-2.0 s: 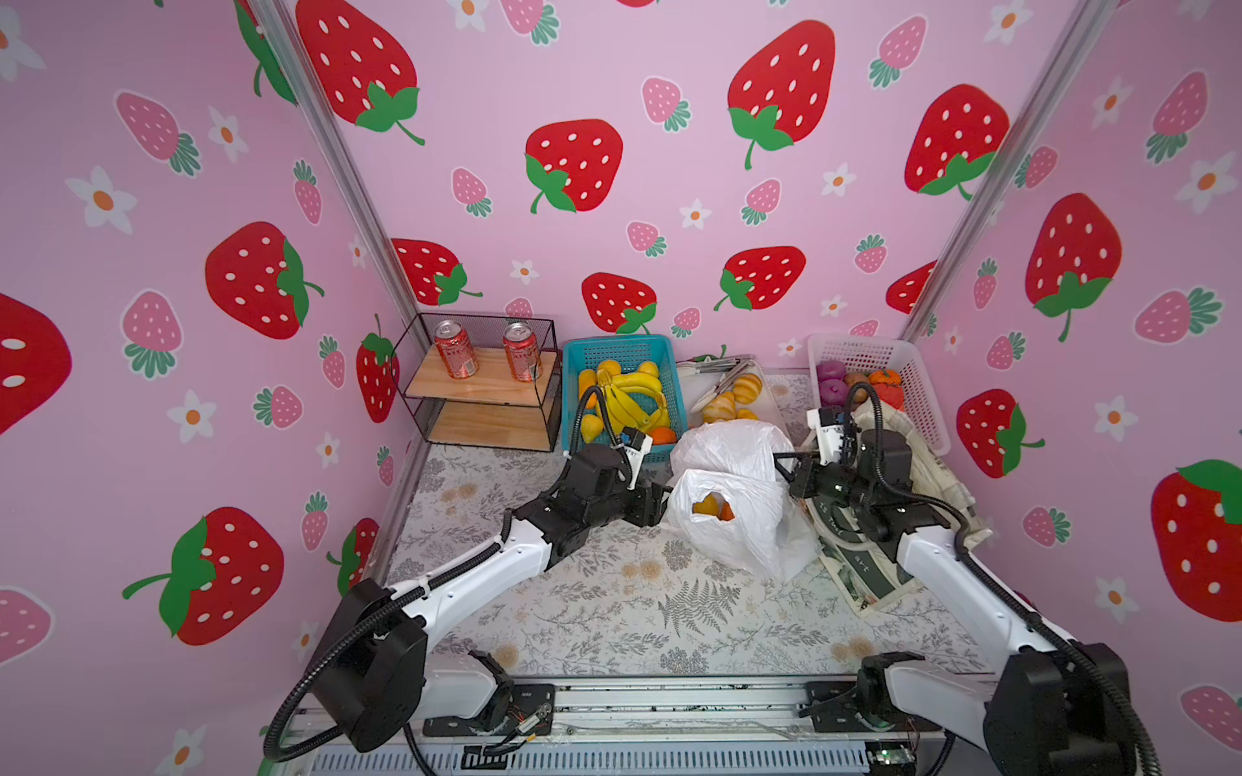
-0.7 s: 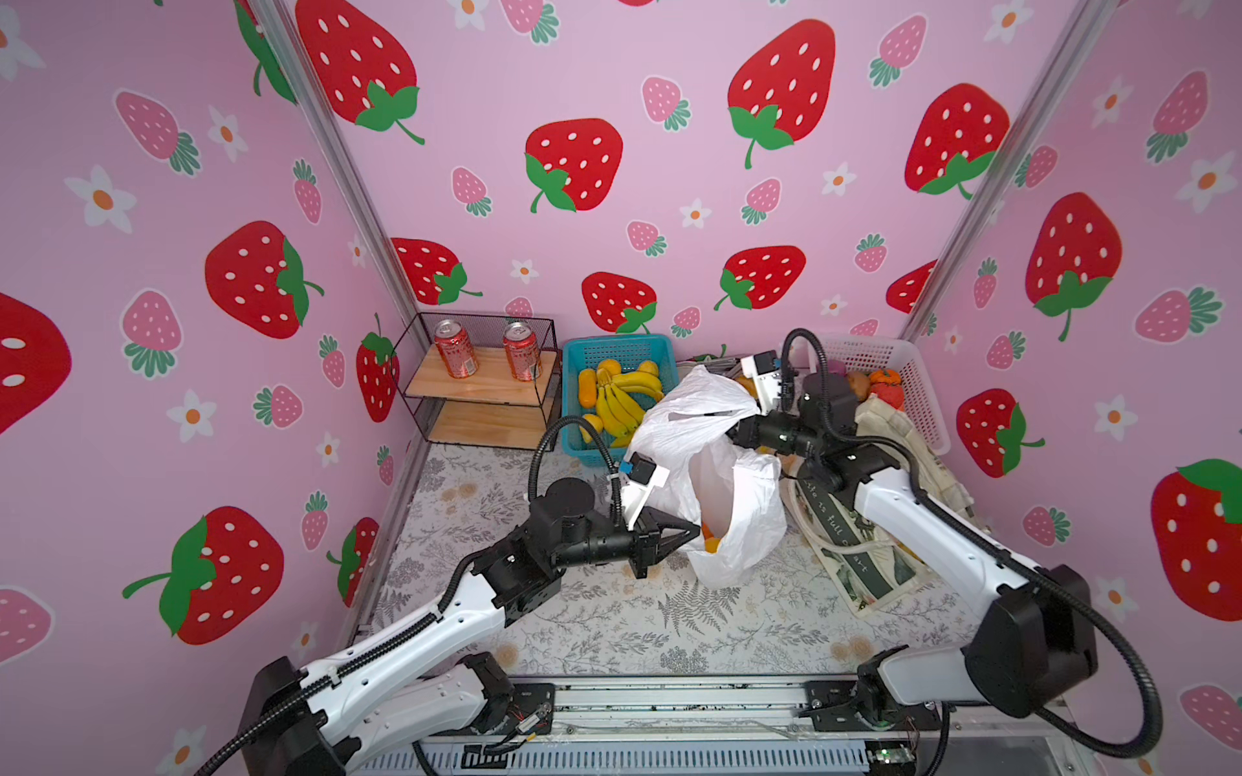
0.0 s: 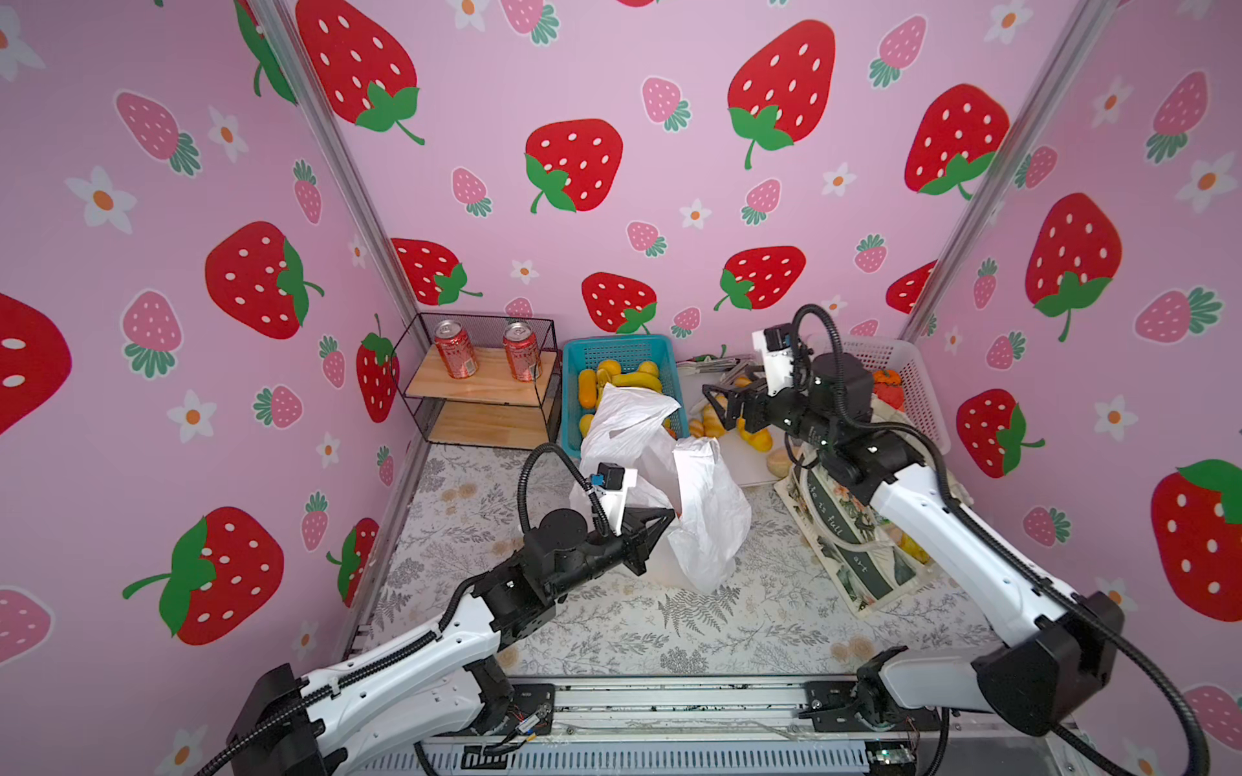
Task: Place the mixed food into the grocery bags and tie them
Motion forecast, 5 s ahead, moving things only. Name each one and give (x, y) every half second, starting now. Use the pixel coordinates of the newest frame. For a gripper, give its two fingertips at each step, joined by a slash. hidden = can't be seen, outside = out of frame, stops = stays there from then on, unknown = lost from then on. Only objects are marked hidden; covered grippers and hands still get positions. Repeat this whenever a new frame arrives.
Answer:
robot's left gripper: (672, 512)/(673, 512) (672, 503)/(672, 504) (671, 504)/(671, 505) (609, 460)/(641, 479) (629, 404)/(669, 446) (655, 400)/(665, 419) (602, 370)/(603, 371) (592, 405)/(593, 405) (599, 417)/(600, 417) stops
robot's right gripper: (707, 384)/(746, 369) (716, 473)/(741, 416) (673, 477)/(680, 453) (726, 439)/(726, 439) (737, 427)/(737, 427) (738, 424)/(738, 424) (784, 381)/(784, 381) (806, 385)/(806, 385) (775, 392)/(797, 386) (729, 377)/(774, 344) (608, 488)/(635, 435)

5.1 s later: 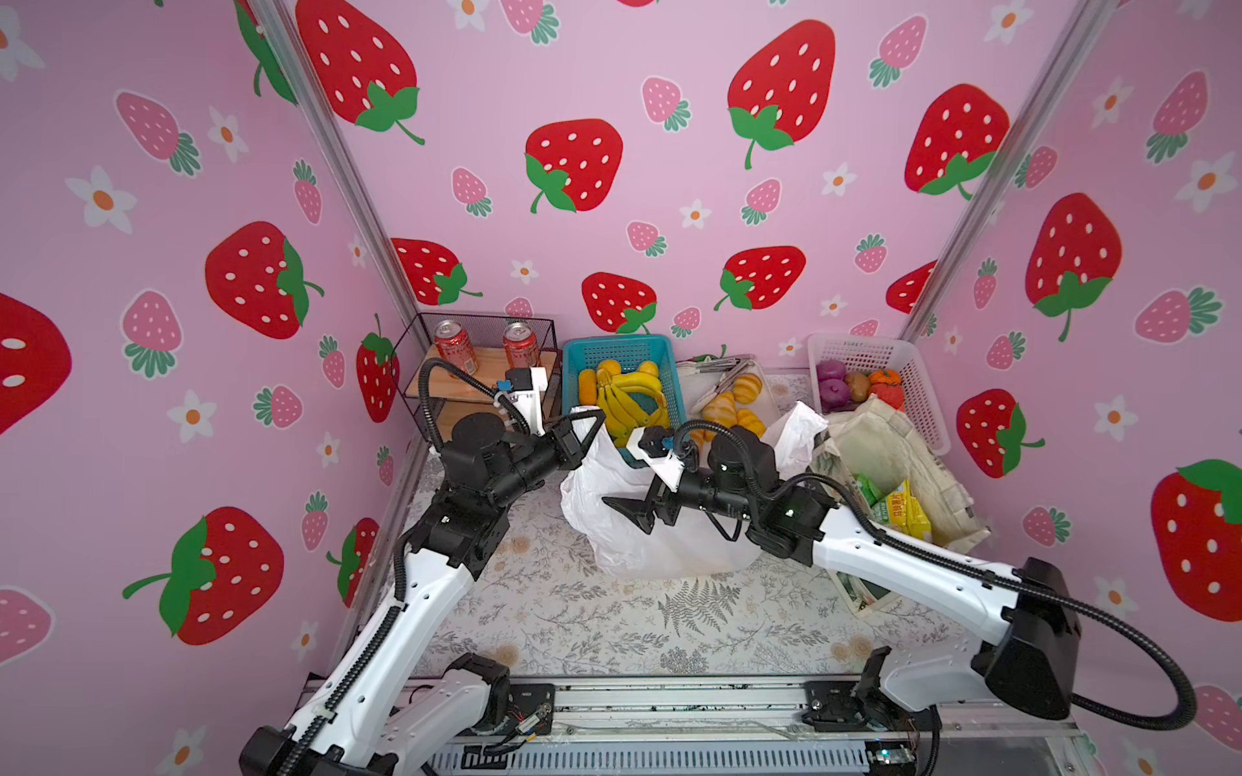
robot's left gripper: (602, 413)/(602, 413) (595, 419)/(616, 420) (604, 410)/(635, 429) (647, 415)/(647, 415) (623, 415)/(624, 415) stops
robot's right gripper: (602, 495)/(627, 444) (636, 478)/(636, 478) (647, 492)/(647, 492) (646, 486)/(647, 484) (617, 496)/(649, 456) (586, 462)/(631, 431) (590, 445)/(629, 431) (600, 459)/(634, 446) (601, 455)/(630, 444) (603, 461)/(646, 446) (604, 459)/(627, 451)

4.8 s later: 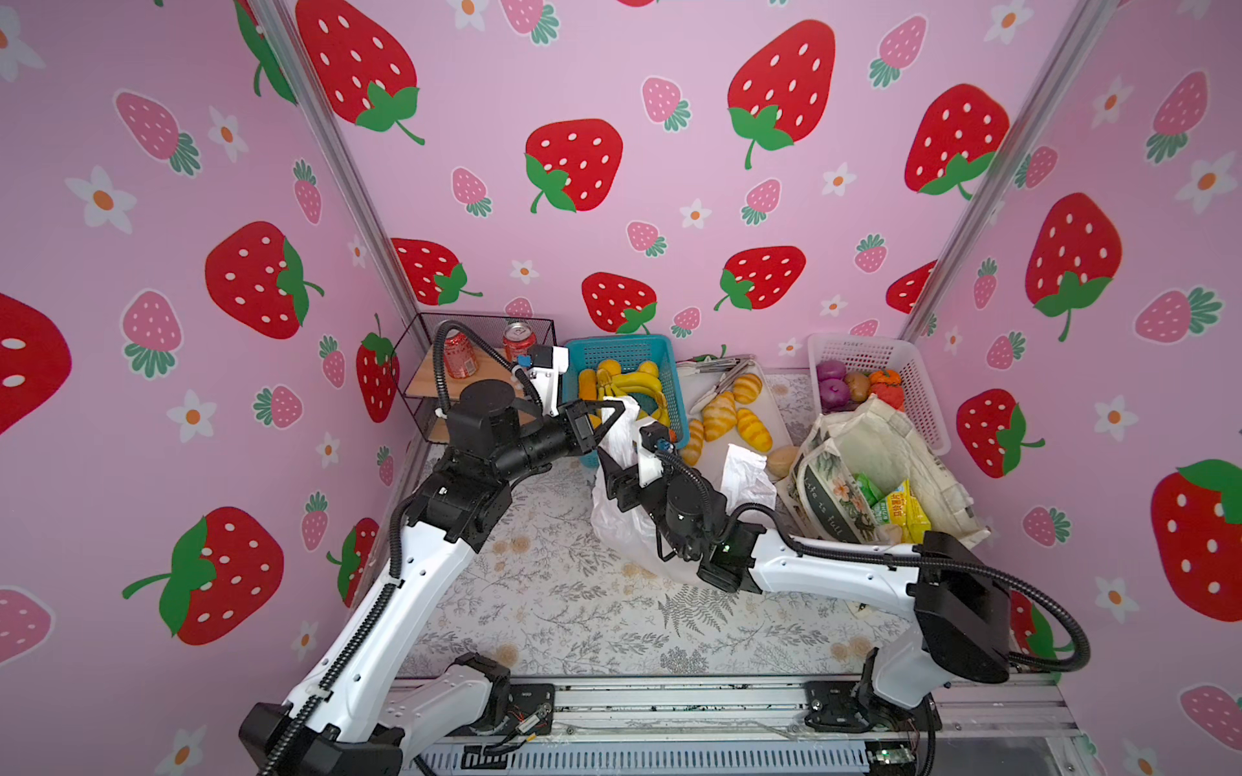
robot's left gripper: (623, 406)/(623, 406) (622, 406)/(623, 406) (614, 398)/(615, 398) (611, 399)/(612, 398) (609, 399)/(609, 399) (589, 399)/(609, 400) (608, 407)/(628, 441) (662, 404)/(675, 447) (694, 427)/(699, 448) (693, 425)/(694, 426) (697, 420)/(698, 421)
robot's right gripper: (601, 443)/(636, 431) (594, 471)/(636, 446) (597, 441)/(641, 398) (692, 437)/(734, 389) (722, 496)/(743, 463) (715, 473)/(715, 472) (697, 461)/(697, 461) (693, 470)/(693, 470) (692, 473)/(692, 473) (705, 484)/(721, 443) (674, 460)/(682, 447)

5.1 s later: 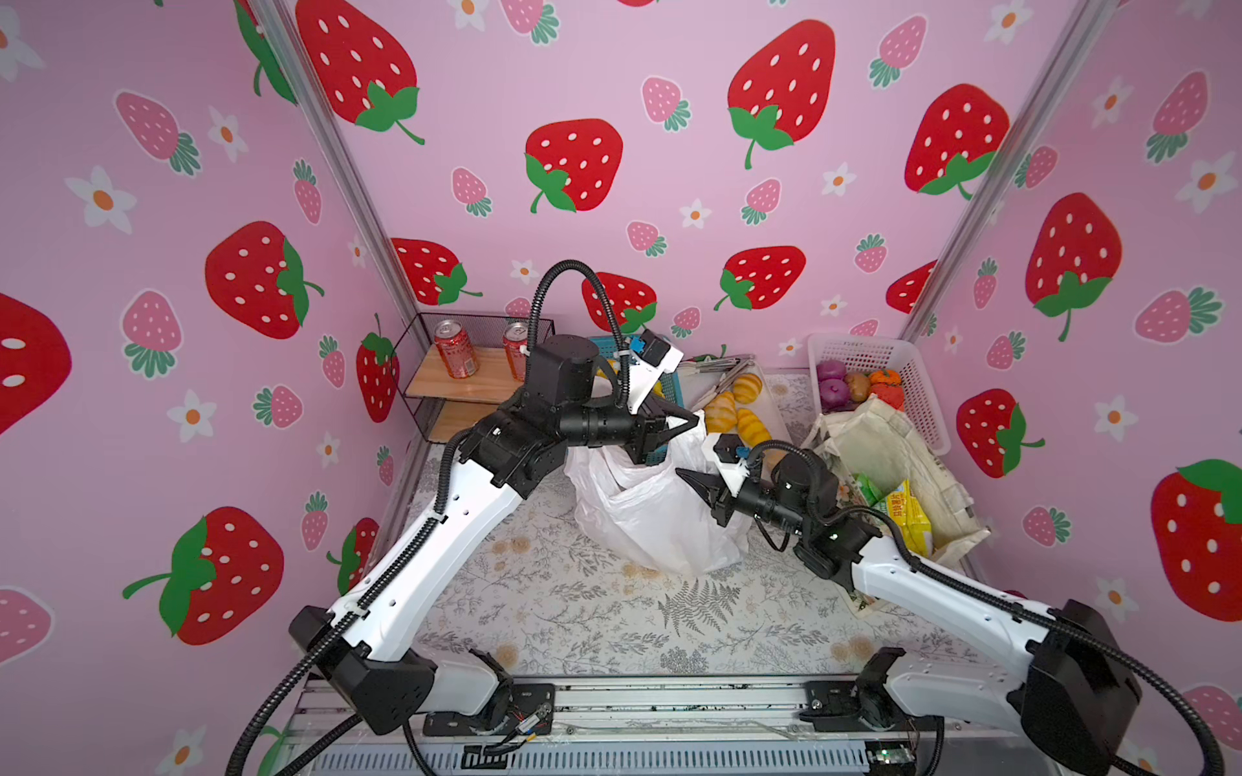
robot's left gripper: (697, 420)/(698, 421) (699, 415)/(700, 415) (699, 414)/(699, 415) (695, 416)/(696, 416) (692, 413)/(693, 413) (685, 406)/(698, 416) (587, 416)/(620, 452) (561, 412)/(589, 430) (596, 410)/(606, 425) (614, 415)/(616, 422) (592, 410)/(598, 426)
robot's right gripper: (677, 467)/(682, 461) (668, 476)/(703, 437) (666, 437)/(700, 431) (663, 462)/(708, 447) (682, 469)/(708, 435) (686, 452)/(686, 452) stops

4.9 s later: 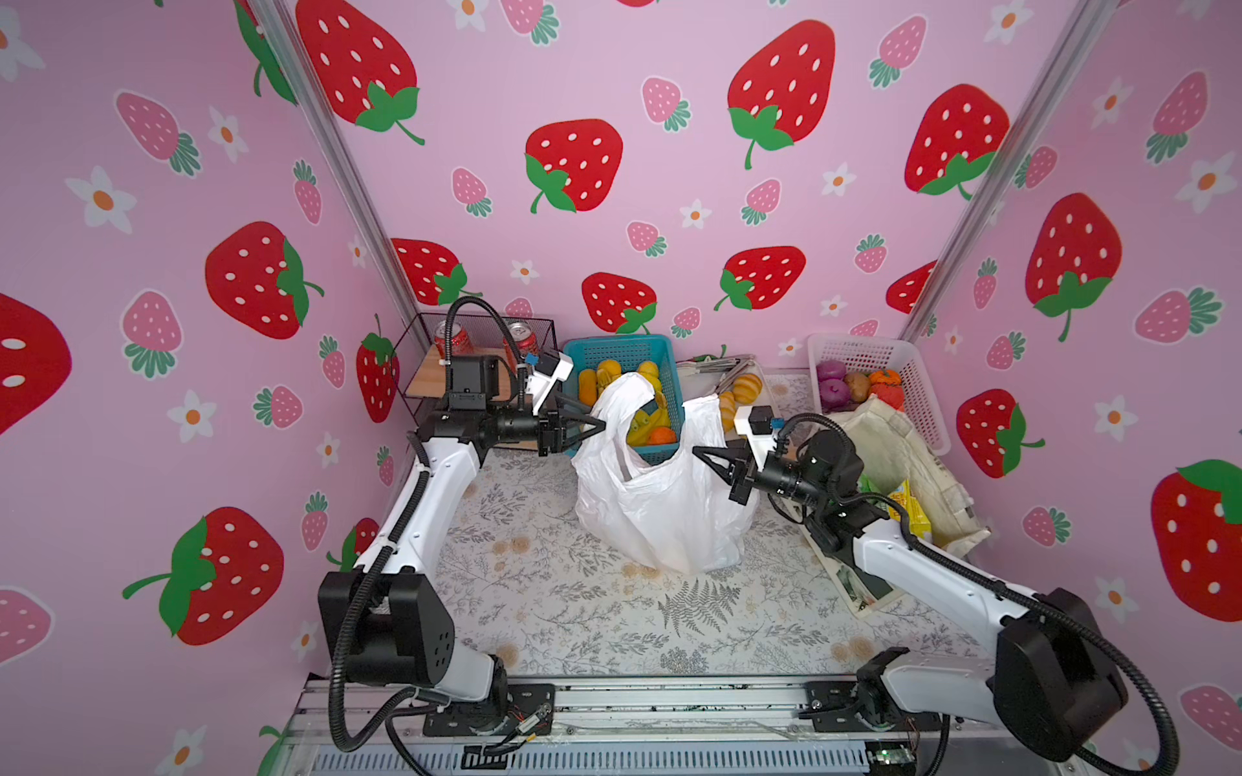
robot's left gripper: (600, 414)/(604, 425) (598, 404)/(605, 432) (616, 421)/(617, 431) (627, 452)/(627, 453) (652, 460)/(652, 461) (657, 455)/(657, 456) (661, 454)/(662, 455) (663, 455)/(663, 456) (654, 427)/(659, 452) (683, 402)/(689, 420) (680, 417)/(680, 418)

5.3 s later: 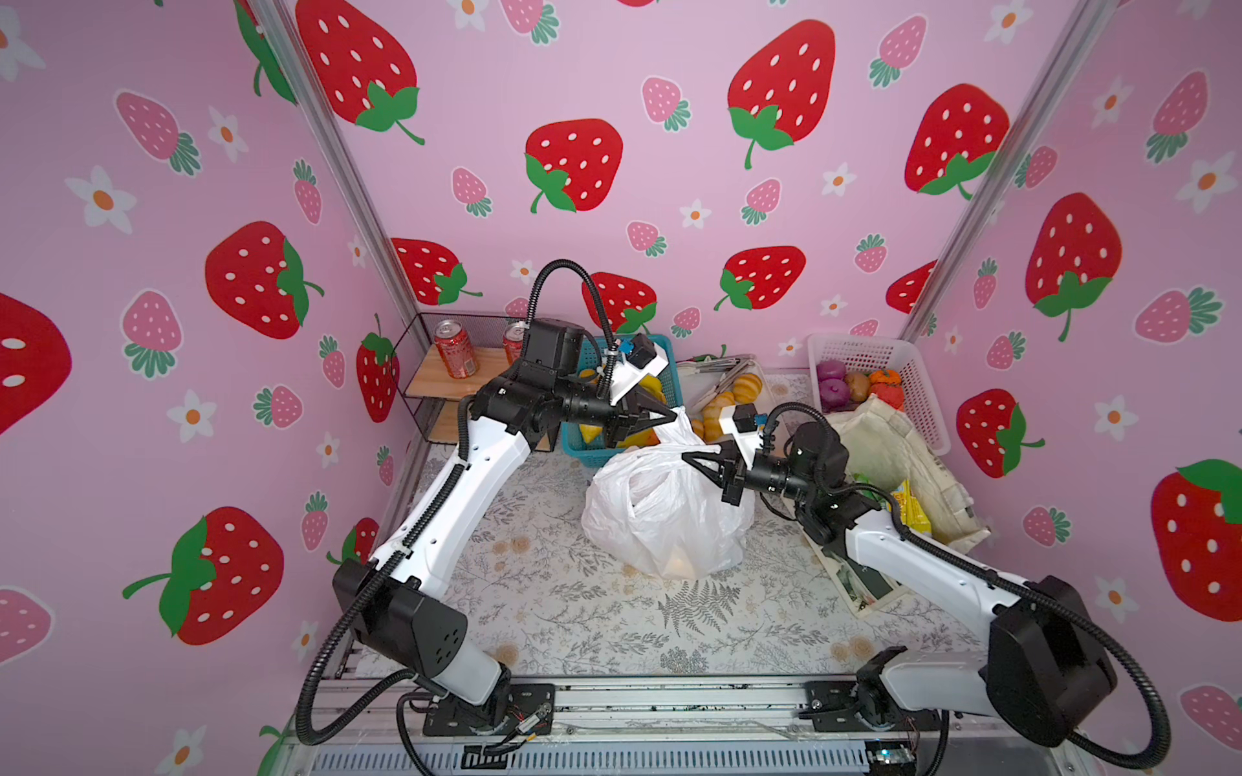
robot's left gripper: (675, 416)/(675, 416) (659, 469)/(659, 470) (665, 480)/(665, 481) (662, 480)/(662, 481) (661, 481)/(661, 482) (661, 482)/(661, 483) (658, 482)/(658, 483) (647, 480)/(650, 508) (650, 443)/(663, 481) (657, 461)/(659, 469) (657, 465)/(657, 466)

